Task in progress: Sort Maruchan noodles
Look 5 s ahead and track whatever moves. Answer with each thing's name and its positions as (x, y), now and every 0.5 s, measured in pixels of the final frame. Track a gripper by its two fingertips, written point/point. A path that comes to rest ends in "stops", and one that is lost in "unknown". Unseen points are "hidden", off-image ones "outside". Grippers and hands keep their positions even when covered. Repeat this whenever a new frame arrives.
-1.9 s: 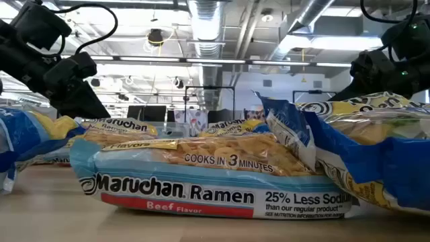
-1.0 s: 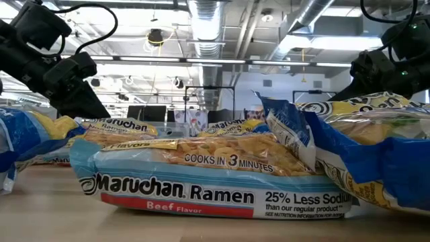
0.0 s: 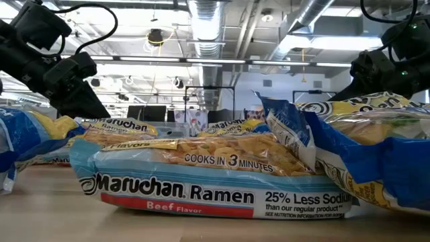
robot's right gripper: (326, 106)/(326, 113) (326, 106)/(326, 113) (326, 106)/(326, 113) (326, 106)/(326, 113) (319, 86)/(319, 93) (320, 17)/(318, 28) outside outside (246, 39)/(249, 43) (233, 61)/(235, 66) (225, 95)/(226, 98)

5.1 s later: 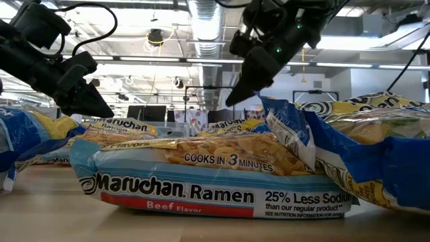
dark blue and yellow Maruchan ramen packet: (242, 140) (242, 140) (243, 141) (246, 142) (246, 140) (245, 135) (241, 120) (236, 99) (234, 85) (232, 79) (233, 96)
robot's right gripper: (226, 103)/(226, 105) (228, 121)/(227, 123) (235, 126)/(233, 128) (246, 133)/(243, 134) (251, 137)/(251, 137) (251, 129)/(251, 129) (238, 101)/(238, 101) (235, 83)/(235, 83) (234, 73)/(234, 73) (234, 67)/(234, 67) (233, 86)/(233, 86)

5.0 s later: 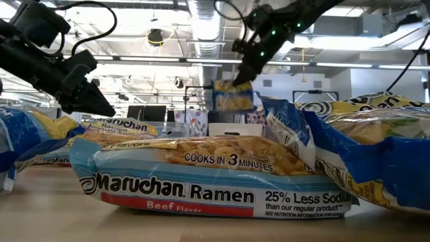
dark blue and yellow Maruchan ramen packet: (233, 96) (232, 112) (231, 125) (232, 127) (233, 132) stops
robot's left gripper: (114, 113)/(114, 113) (114, 113)/(114, 113) (114, 113)/(114, 113) (114, 113)/(114, 113) (114, 113)/(114, 113) (119, 103)/(120, 102) (129, 69)/(132, 64) (132, 49)/(132, 42) (120, 43)/(118, 31) (123, 80)/(123, 70) (126, 107)/(126, 98)
robot's right gripper: (233, 86)/(233, 86) (231, 108)/(231, 108) (231, 116)/(231, 116) (232, 118)/(233, 116) (232, 115)/(234, 112) (228, 95)/(230, 92) (225, 54)/(228, 51) (241, 0)/outside outside outside outside

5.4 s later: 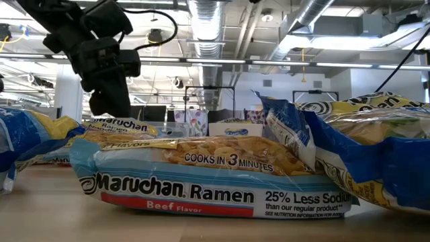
light blue Maruchan beef ramen packet: (104, 142) (104, 142) (104, 142) (104, 142) (109, 140) (118, 135) (122, 130) (114, 134) (107, 141) (103, 145) (100, 148)
robot's left gripper: (128, 120)/(129, 111) (125, 129)/(125, 121) (122, 131)/(121, 123) (121, 133)/(120, 128) (122, 129)/(122, 129) (137, 110)/(137, 110) (135, 98)/(135, 98) (127, 106)/(127, 106) (128, 124)/(125, 118) (115, 147)/(112, 140) (113, 148)/(111, 144)

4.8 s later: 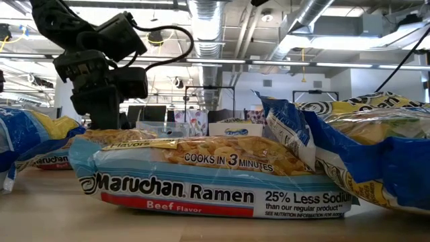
light blue Maruchan beef ramen packet: (100, 148) (101, 147) (106, 140) (108, 135) (110, 135) stops
robot's left gripper: (114, 150)/(111, 142) (112, 145)/(112, 144) (121, 117)/(121, 117) (116, 110)/(116, 110) (129, 102)/(129, 102) (128, 102)/(128, 102) (126, 104)/(126, 104) (126, 105)/(126, 105) (127, 104)/(127, 104) (129, 101)/(129, 101) (126, 100)/(126, 100)
robot's right gripper: (251, 5)/(255, 6) (250, 4)/(254, 6) (248, 17)/(251, 24) (226, 21)/(229, 31) (213, 15)/(216, 26) (199, 1)/(203, 15) (168, 47)/(174, 57) (147, 73)/(161, 90) (148, 96)/(164, 115) (147, 95)/(164, 117) (145, 91)/(163, 117)

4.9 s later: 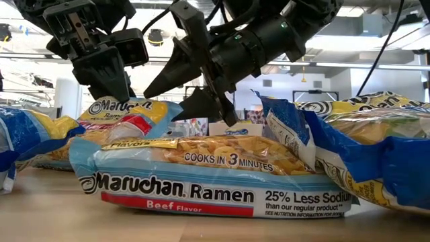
light blue Maruchan beef ramen packet: (111, 134) (113, 133) (113, 133) (114, 132) (118, 132) (122, 132) (198, 107) (236, 93) (253, 94) (266, 98) (277, 101)
robot's left gripper: (126, 100)/(126, 100) (129, 96)/(129, 96) (129, 96)/(129, 96) (133, 93)/(133, 93) (138, 90)/(138, 90) (151, 76)/(151, 76) (162, 60)/(162, 60) (166, 63)/(166, 63) (176, 75)/(176, 75) (181, 82)/(181, 82) (182, 85)/(182, 85)
robot's right gripper: (146, 93)/(164, 118) (147, 94)/(165, 117) (145, 91)/(164, 114) (147, 94)/(166, 119) (154, 104)/(160, 112) (160, 107)/(160, 108) (203, 75)/(203, 75) (242, 62)/(242, 62) (264, 60)/(264, 60) (281, 69)/(281, 69) (284, 91)/(284, 91)

